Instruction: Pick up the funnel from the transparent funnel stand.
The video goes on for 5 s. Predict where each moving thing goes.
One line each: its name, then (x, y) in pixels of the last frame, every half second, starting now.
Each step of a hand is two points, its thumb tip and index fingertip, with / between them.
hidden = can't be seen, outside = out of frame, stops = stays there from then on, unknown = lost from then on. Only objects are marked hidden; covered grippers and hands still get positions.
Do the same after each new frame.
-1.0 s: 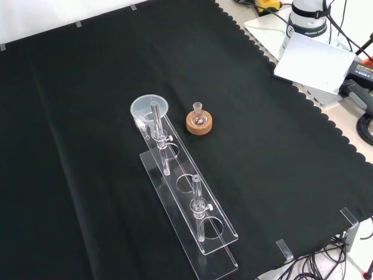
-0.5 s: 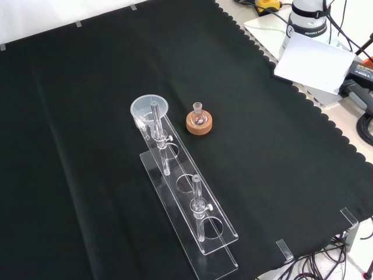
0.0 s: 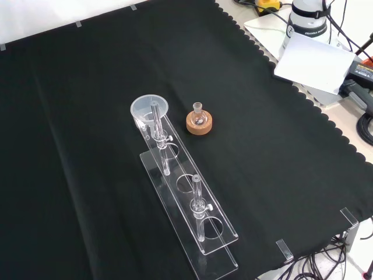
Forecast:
white five-fingered robot hand: outside outside outside (172, 44)/(126, 41) (183, 59)/(134, 57) (194, 80)/(138, 78) (191, 92)/(128, 89) (188, 101)/(126, 100) (185, 107)/(124, 108) (182, 111)/(123, 114) (181, 116)/(123, 119)

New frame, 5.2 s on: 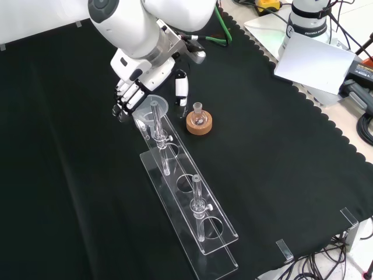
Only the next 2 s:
white five-fingered robot hand: (181, 118)/(124, 121) (179, 118)/(122, 121) (178, 117)/(123, 120) (178, 117)/(128, 118) (181, 117)/(130, 116)

